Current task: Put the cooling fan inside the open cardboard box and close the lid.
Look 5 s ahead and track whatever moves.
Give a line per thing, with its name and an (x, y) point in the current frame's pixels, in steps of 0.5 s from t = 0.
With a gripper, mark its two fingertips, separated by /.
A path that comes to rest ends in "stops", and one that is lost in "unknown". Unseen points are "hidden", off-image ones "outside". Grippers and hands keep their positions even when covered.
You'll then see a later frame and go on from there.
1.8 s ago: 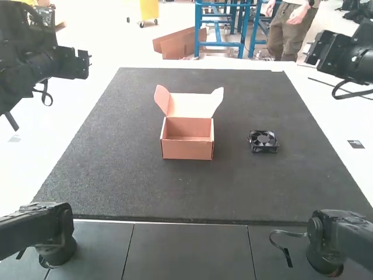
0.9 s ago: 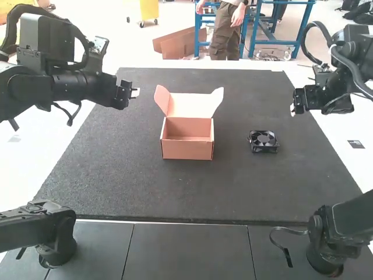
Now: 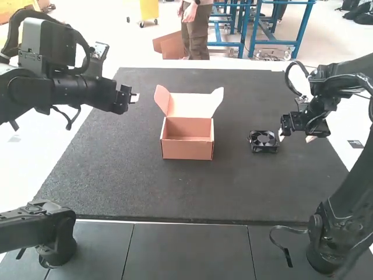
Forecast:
robot's left gripper: (108, 90)/(137, 98) (107, 94)/(136, 102) (107, 93)/(137, 101) (108, 92)/(137, 100) (108, 96)/(137, 104) (106, 97)/(135, 105) (105, 97)/(134, 105) (105, 97)/(134, 105) (104, 98)/(133, 106) (104, 95)/(133, 103) (100, 98)/(130, 106)
robot's right gripper: (283, 138)/(307, 138) (280, 136)/(303, 136) (278, 135)/(301, 136) (274, 136)/(296, 136) (272, 141)/(294, 141) (274, 143)/(290, 144) (274, 144)/(289, 144) (274, 144)/(289, 144) (268, 141)/(282, 142) stops

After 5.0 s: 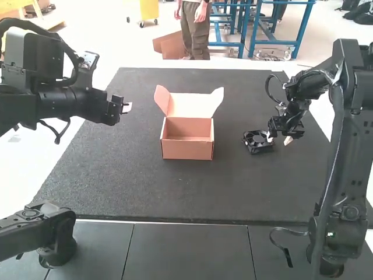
black cooling fan: (258, 141) (258, 142) (258, 142) (258, 142) (255, 141) (263, 112) (240, 109) (208, 115) (194, 117) (188, 119) (189, 130)
robot's left gripper: (100, 98)/(130, 106) (96, 97)/(127, 106) (96, 99)/(127, 108) (96, 103)/(126, 112) (96, 101)/(126, 110) (97, 94)/(128, 102) (107, 93)/(136, 101) (109, 98)/(138, 107) (109, 100)/(137, 109) (109, 96)/(138, 105) (109, 94)/(138, 103)
robot's right gripper: (268, 141)/(283, 141) (268, 142)/(282, 140) (267, 142)/(277, 140) (267, 142)/(269, 142) (264, 139)/(264, 139) (272, 116)/(272, 116) (270, 104)/(270, 104) (223, 117)/(223, 117) (206, 124)/(206, 124) (199, 122)/(199, 122) (202, 133)/(202, 133)

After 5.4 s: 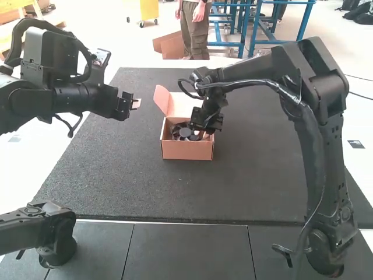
robot's left gripper: (109, 94)/(138, 102) (109, 92)/(138, 101) (111, 82)/(141, 90) (107, 90)/(136, 95) (116, 91)/(143, 94) (122, 90)/(148, 93) (121, 88)/(146, 90) (131, 86)/(156, 88) (138, 86)/(162, 88) (143, 84)/(167, 85) (143, 84)/(167, 85)
robot's right gripper: (197, 134)/(202, 136) (183, 115)/(202, 120) (191, 83)/(214, 84) (212, 77)/(234, 74) (219, 89)/(242, 82) (229, 95)/(251, 85) (237, 88)/(260, 79) (223, 81)/(244, 78) (215, 91)/(233, 92) (216, 91)/(229, 92) (217, 91)/(222, 92)

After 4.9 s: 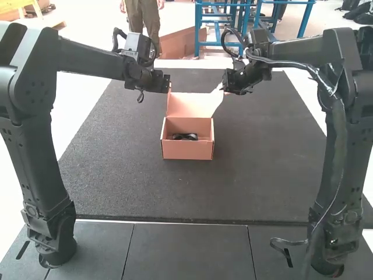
robot's left gripper: (143, 84)/(167, 85) (143, 84)/(167, 85) (143, 84)/(167, 85) (143, 85)/(167, 86) (143, 87)/(167, 88) (142, 93)/(166, 93) (139, 92)/(164, 92) (135, 96)/(161, 95) (136, 104)/(161, 102) (140, 117)/(165, 116) (135, 125)/(161, 125)
robot's right gripper: (217, 91)/(223, 92) (214, 98)/(217, 98) (211, 94)/(213, 94) (210, 88)/(212, 88) (211, 90)/(211, 90) (208, 98)/(208, 98) (211, 109)/(211, 109) (213, 113)/(213, 113) (206, 115)/(206, 115) (210, 129)/(210, 129) (210, 132)/(215, 131)

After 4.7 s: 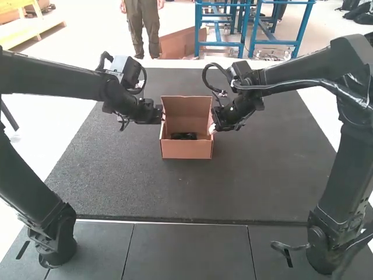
cardboard box with hinged lid: (186, 127) (186, 127) (186, 127) (186, 128) (186, 134) (186, 138) stops
robot's left gripper: (138, 121)/(163, 120) (135, 123)/(160, 123) (122, 90)/(149, 89) (148, 87)/(174, 88) (160, 94)/(185, 97) (157, 118)/(181, 123) (162, 128)/(185, 136) (152, 98)/(178, 104) (126, 71)/(155, 73) (88, 57)/(121, 57) (53, 67)/(92, 69)
robot's right gripper: (211, 131)/(211, 131) (206, 131)/(222, 127) (208, 105)/(229, 101) (228, 83)/(252, 80) (230, 77)/(254, 75) (230, 73)/(254, 71) (231, 78)/(255, 78) (233, 81)/(257, 81) (234, 64)/(258, 63) (256, 66)/(283, 66) (298, 78)/(325, 84)

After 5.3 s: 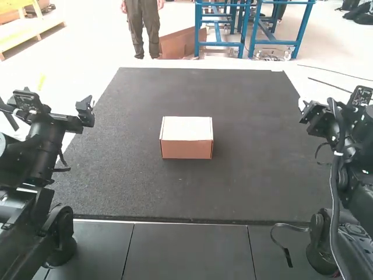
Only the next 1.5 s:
robot's left gripper: (48, 80)/(90, 85) (73, 107)/(107, 111) (76, 127)/(107, 128) (76, 128)/(107, 129)
robot's right gripper: (302, 99)/(332, 105) (300, 116)/(330, 119) (294, 131)/(324, 134) (293, 134)/(323, 137)

